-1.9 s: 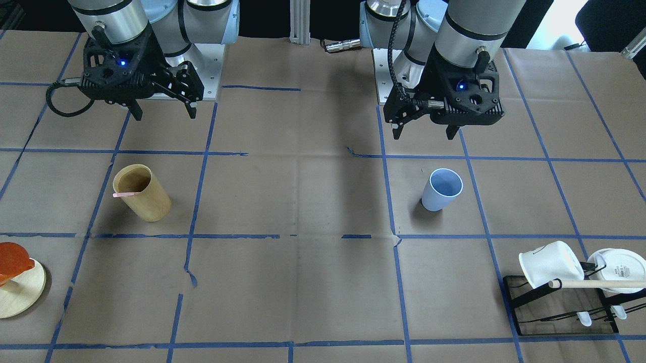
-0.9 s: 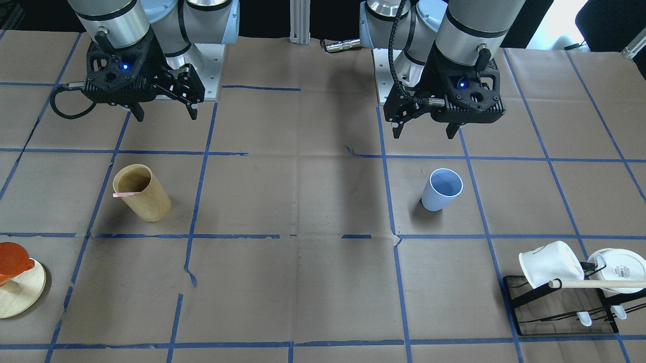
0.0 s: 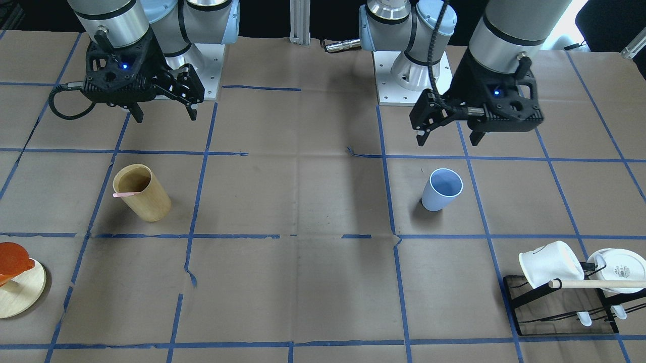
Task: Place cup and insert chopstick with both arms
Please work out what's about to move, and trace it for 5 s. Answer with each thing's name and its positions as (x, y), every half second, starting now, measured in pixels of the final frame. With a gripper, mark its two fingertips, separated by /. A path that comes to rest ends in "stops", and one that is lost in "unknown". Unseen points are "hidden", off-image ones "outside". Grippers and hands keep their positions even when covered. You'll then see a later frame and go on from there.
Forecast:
light blue cup: (441, 190) (441, 190) (441, 190) (441, 190) (441, 190) (441, 190) (441, 190) (437, 192) (388, 201) (327, 213) (295, 219)
robot's left gripper: (470, 140)/(421, 140) (496, 139)/(448, 139) (497, 142)/(456, 143) (496, 155)/(459, 159) (482, 173)/(448, 176) (475, 181)/(443, 185) (465, 185)/(449, 186) (456, 187)/(454, 187) (417, 201)/(415, 201) (344, 215)/(342, 215) (312, 214)/(309, 214)
robot's right gripper: (193, 117)/(144, 119) (188, 119)/(137, 121) (178, 134)/(128, 135) (155, 167)/(107, 174) (146, 192)/(96, 198) (143, 194)/(96, 200) (140, 198)/(106, 202) (133, 201)/(115, 203) (129, 201)/(118, 203) (125, 202)/(120, 202) (120, 202)/(115, 202)

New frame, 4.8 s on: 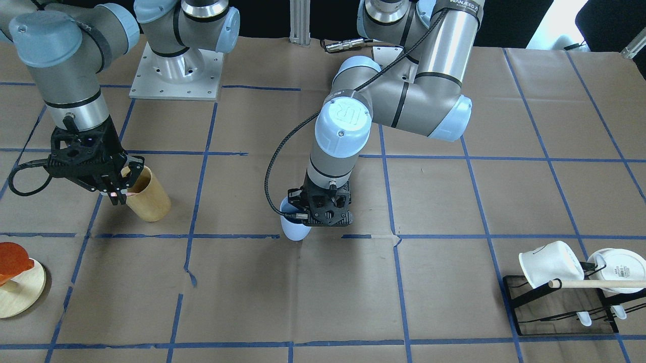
pink chopstick: (132, 194) (129, 186) (125, 179) (126, 173) (128, 168) (177, 166) (220, 171) (265, 188) (282, 201) (290, 212) (284, 215)
robot's left gripper: (317, 215)/(315, 215) (314, 215)/(308, 215) (343, 210)/(305, 210) (401, 171)/(352, 169) (443, 148)/(394, 150) (453, 134)/(404, 134) (455, 130)/(406, 130) (455, 129)/(406, 129) (454, 133)/(405, 131) (455, 132)/(405, 130) (455, 127)/(406, 125)
robot's right gripper: (123, 201)/(118, 202) (116, 198)/(111, 199) (107, 181)/(101, 181) (105, 175)/(99, 176) (110, 169)/(104, 169) (166, 166)/(161, 167) (238, 177)/(232, 178) (270, 189)/(265, 190) (281, 197)/(276, 198) (287, 207)/(281, 208) (296, 202)/(258, 208)

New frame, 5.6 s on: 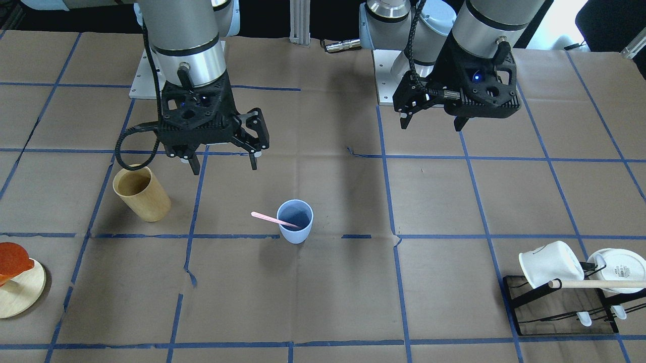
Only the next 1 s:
robot's right gripper: (254, 168)/(202, 172) (188, 149)/(136, 151) (176, 127)/(125, 127)

